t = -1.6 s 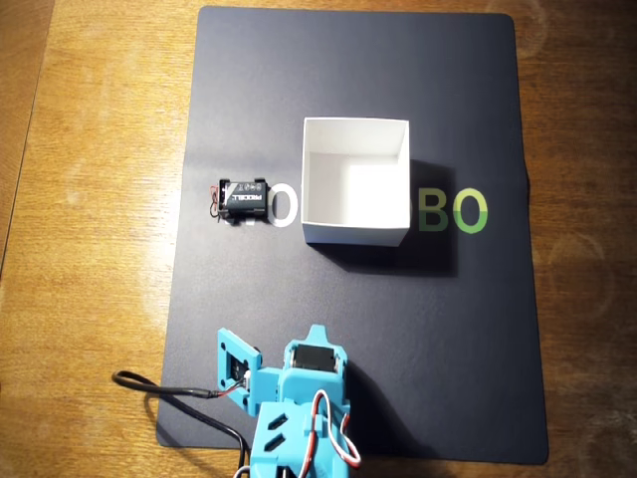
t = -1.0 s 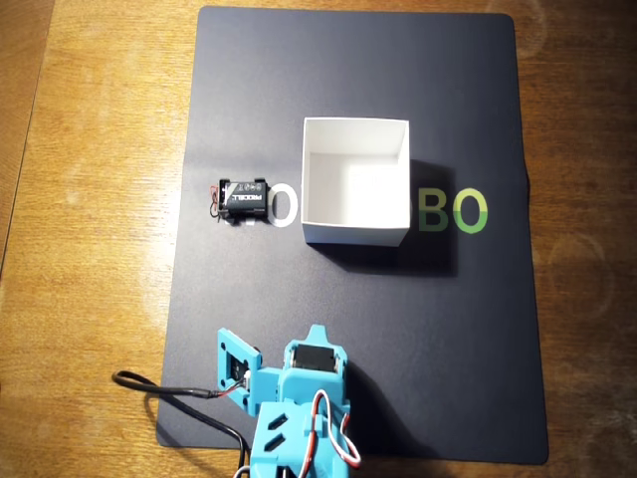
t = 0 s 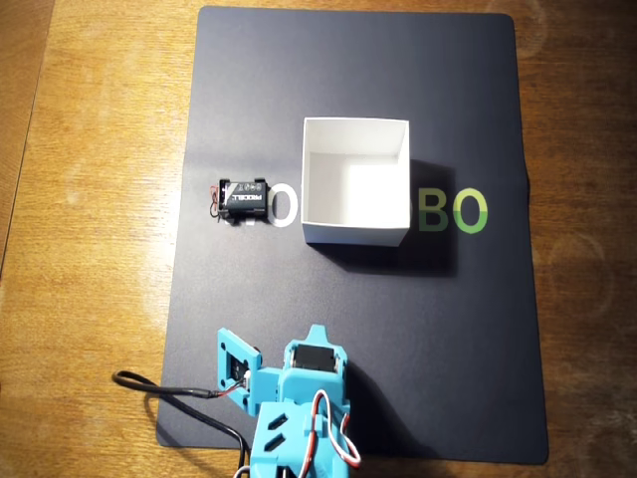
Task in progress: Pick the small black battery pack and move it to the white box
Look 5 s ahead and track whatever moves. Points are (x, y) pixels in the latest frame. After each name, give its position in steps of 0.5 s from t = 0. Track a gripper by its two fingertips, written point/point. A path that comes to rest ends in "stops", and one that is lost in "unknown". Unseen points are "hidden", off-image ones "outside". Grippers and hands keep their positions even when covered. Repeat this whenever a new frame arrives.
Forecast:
blue robot gripper: (318, 326)/(317, 331) (318, 326)/(317, 331) (318, 326)/(317, 331) (318, 326)/(317, 331) (318, 326)/(317, 331) (318, 326)/(317, 331) (318, 326)/(317, 331) (317, 326)/(317, 331) (316, 319)/(316, 324) (316, 303)/(316, 309) (287, 234)/(288, 240)

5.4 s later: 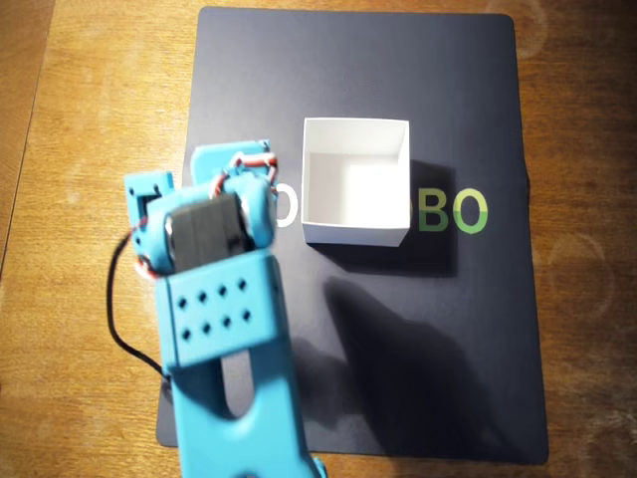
blue robot gripper: (252, 192)/(253, 200) (231, 180)/(234, 200) (244, 171)/(247, 200) (244, 180)/(248, 213) (241, 181)/(247, 221) (238, 179)/(246, 225) (237, 176)/(246, 225) (234, 176)/(243, 227) (234, 175)/(243, 226) (237, 174)/(245, 224) (239, 185)/(245, 221)

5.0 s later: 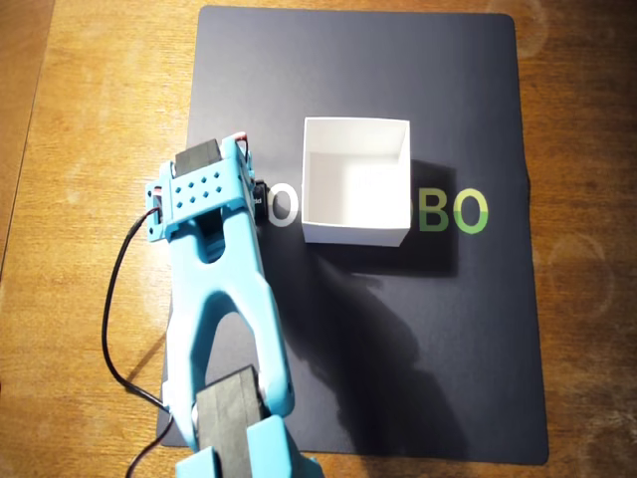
small black battery pack: (243, 202) (243, 202) (243, 202) (257, 202) (259, 183) stops
blue robot gripper: (239, 185)/(245, 221) (239, 185)/(245, 220) (239, 185)/(245, 220) (253, 185)/(258, 220) (250, 166)/(258, 201) (251, 157)/(262, 199) (251, 162)/(264, 201) (251, 170)/(264, 205) stops

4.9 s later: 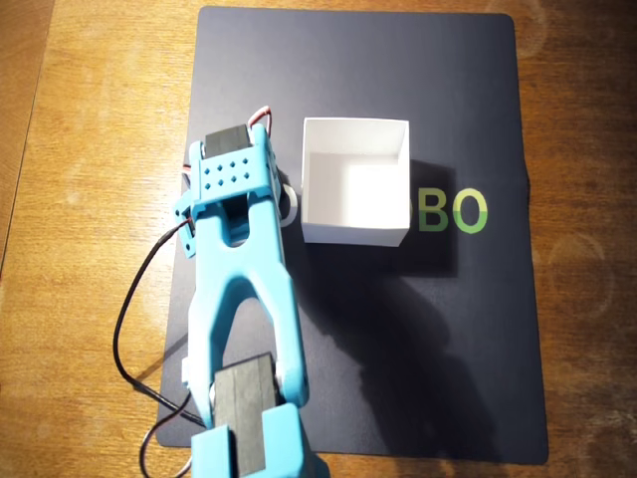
small black battery pack: (257, 186) (255, 174) (238, 116) hidden hidden hidden hidden hidden hidden hidden hidden
blue robot gripper: (247, 170)/(262, 203) (245, 158)/(260, 191) (229, 99)/(242, 135) (260, 68)/(270, 107) (336, 90)/(339, 128) (354, 134)/(355, 171) (352, 156)/(353, 191) (353, 150)/(354, 185) (353, 147)/(354, 182) (352, 150)/(353, 186) (350, 147)/(352, 191)

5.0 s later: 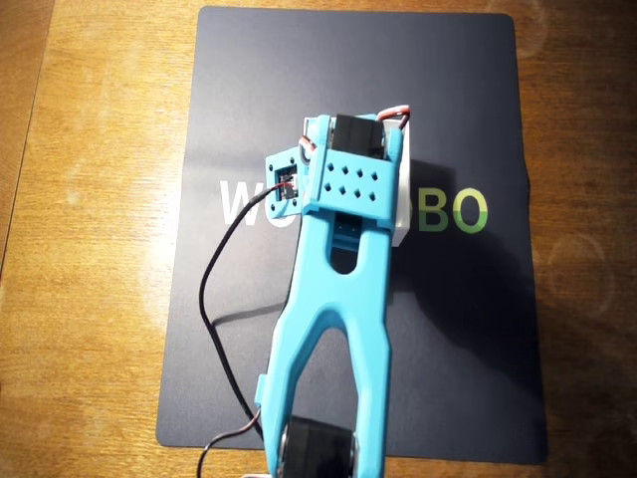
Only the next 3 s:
blue robot gripper: (350, 147)/(352, 191) (350, 141)/(352, 189) (329, 122)/(336, 176) (316, 168)/(321, 223) (302, 214)/(306, 270) (301, 245)/(302, 302) (303, 268)/(302, 325)

